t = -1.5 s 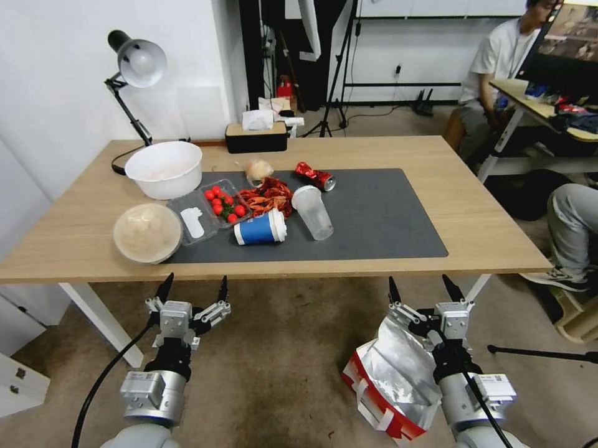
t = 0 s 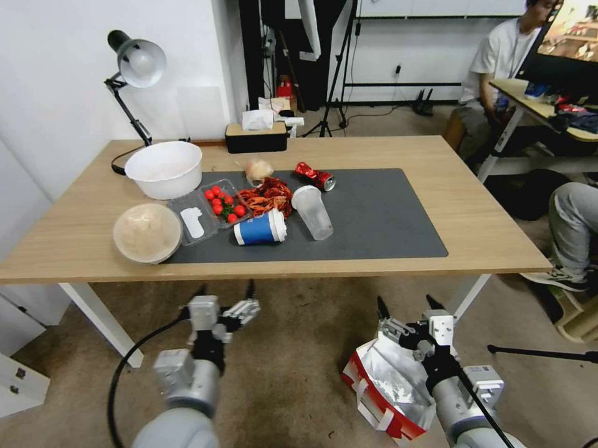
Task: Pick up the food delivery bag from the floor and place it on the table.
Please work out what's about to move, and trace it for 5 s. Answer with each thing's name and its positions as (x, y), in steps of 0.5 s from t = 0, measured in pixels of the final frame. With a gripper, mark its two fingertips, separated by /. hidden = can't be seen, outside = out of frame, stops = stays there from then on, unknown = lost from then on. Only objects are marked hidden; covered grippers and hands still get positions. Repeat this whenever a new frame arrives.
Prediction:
red and white food delivery bag: (394, 378) (394, 378) (394, 378) (395, 377) (397, 377) (399, 375) (402, 374) (405, 372) (408, 370) (410, 368) (413, 365)
robot's left gripper: (213, 287)/(257, 281) (234, 298)/(276, 289) (229, 299)/(270, 287) (228, 298)/(269, 285) stops

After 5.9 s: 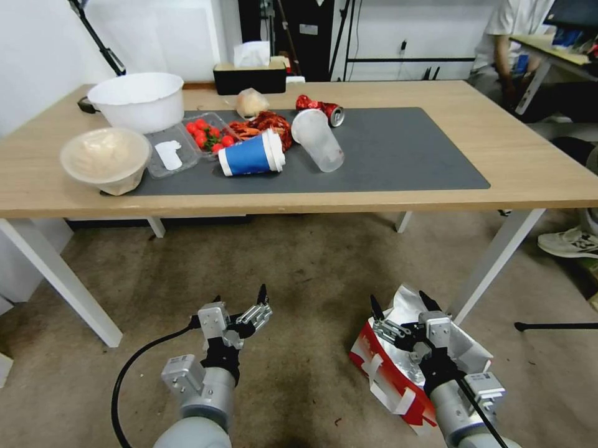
red and white food delivery bag: (417, 361) (420, 358) (422, 356) (425, 353) (427, 350) (430, 347) (433, 344) (435, 342) stops
robot's right gripper: (420, 293)/(373, 297) (420, 292)/(373, 296) (422, 292)/(374, 296) (421, 292)/(374, 296) (420, 291)/(373, 296) (420, 291)/(373, 296) (420, 291)/(373, 297) (421, 291)/(373, 296) (420, 291)/(372, 297) (418, 292)/(371, 299) (432, 247)/(394, 267)

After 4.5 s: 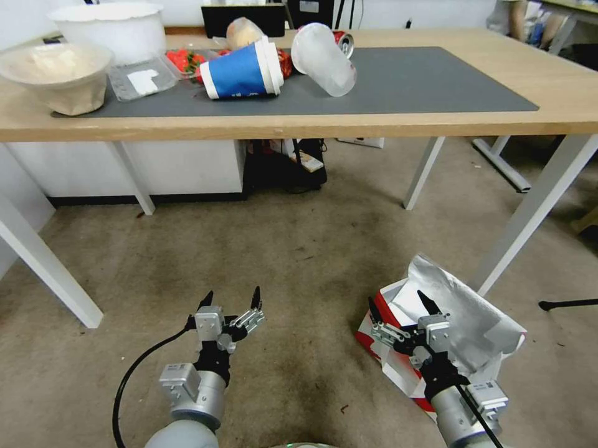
red and white food delivery bag: (437, 340) (437, 340) (437, 340) (437, 340) (437, 339) (436, 337) (435, 336) (414, 346) (393, 356) (374, 366) (365, 375)
robot's left gripper: (215, 292)/(259, 287) (215, 287)/(261, 286) (216, 289)/(261, 288) (216, 292)/(260, 291) (215, 294)/(260, 293) (215, 296)/(260, 294) (212, 294)/(257, 291) (206, 290)/(251, 285) (199, 287)/(244, 281) (195, 285)/(240, 278) (192, 284)/(238, 276)
robot's right gripper: (418, 292)/(371, 299) (432, 247)/(394, 267) (456, 241)/(428, 265) (440, 250)/(419, 275) (430, 266)/(414, 286) (425, 272)/(419, 280) (422, 270)/(422, 270) (406, 260)/(406, 260) (383, 264)/(383, 264) (378, 277)/(378, 277) (371, 286)/(371, 286)

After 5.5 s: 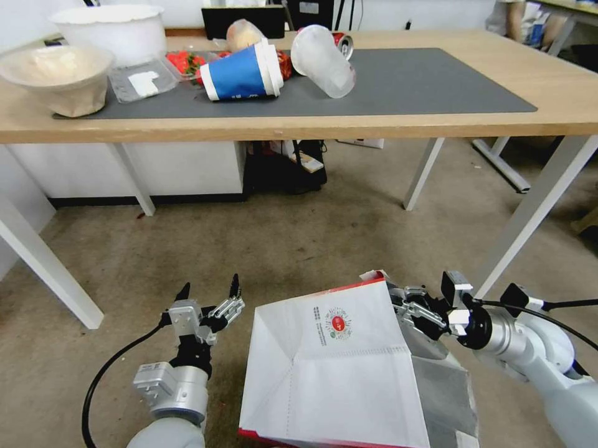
red and white food delivery bag: (357, 385) (355, 390) (352, 395) stops
robot's right gripper: (366, 295)/(366, 295) (361, 304)/(361, 304) stops

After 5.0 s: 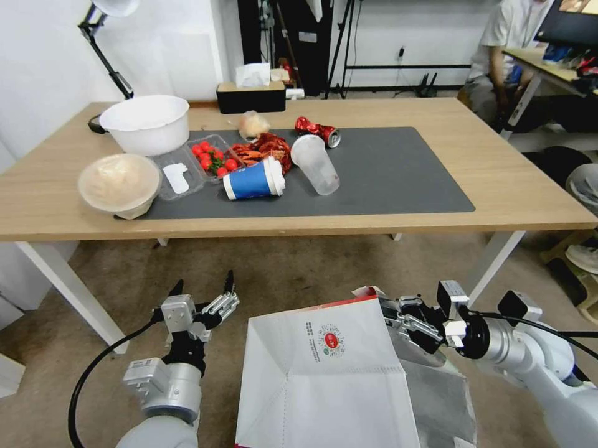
red and white food delivery bag: (351, 399) (351, 400) (351, 400) (351, 400) (351, 400) (351, 400) (351, 400) (351, 400) (360, 367) (382, 301) (422, 196)
robot's right gripper: (360, 307)/(360, 307) (360, 308)/(360, 308) (360, 309)/(360, 309) (360, 309)/(360, 309) (360, 309)/(360, 309) (360, 309)/(360, 309) (360, 309)/(360, 309) (360, 308)/(360, 308) (366, 295)/(366, 295) (426, 200)/(427, 200) (500, 85)/(500, 85)

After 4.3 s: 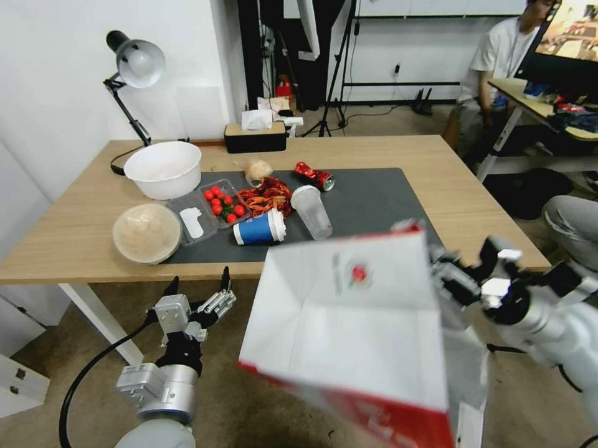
red and white food delivery bag: (366, 343) (406, 238) (434, 176) (437, 177) (437, 175) (447, 168) (436, 162) (424, 161) stops
robot's left gripper: (180, 277)/(228, 267) (180, 276)/(228, 267) (179, 277)/(227, 267) (179, 277)/(227, 268) (180, 278)/(228, 268) (180, 279)/(229, 270) (178, 278)/(227, 269) (177, 277)/(227, 268) (175, 273)/(226, 264) (174, 271)/(225, 264) (173, 285)/(223, 280)
robot's right gripper: (395, 247)/(395, 248) (475, 112)/(475, 112) (507, 89)/(507, 89) (503, 109)/(503, 109) (509, 109)/(509, 109) (516, 117)/(516, 117) (526, 119)/(513, 109) (529, 131)/(499, 110) (517, 128)/(475, 122) (489, 175)/(443, 183) (466, 259)/(422, 265)

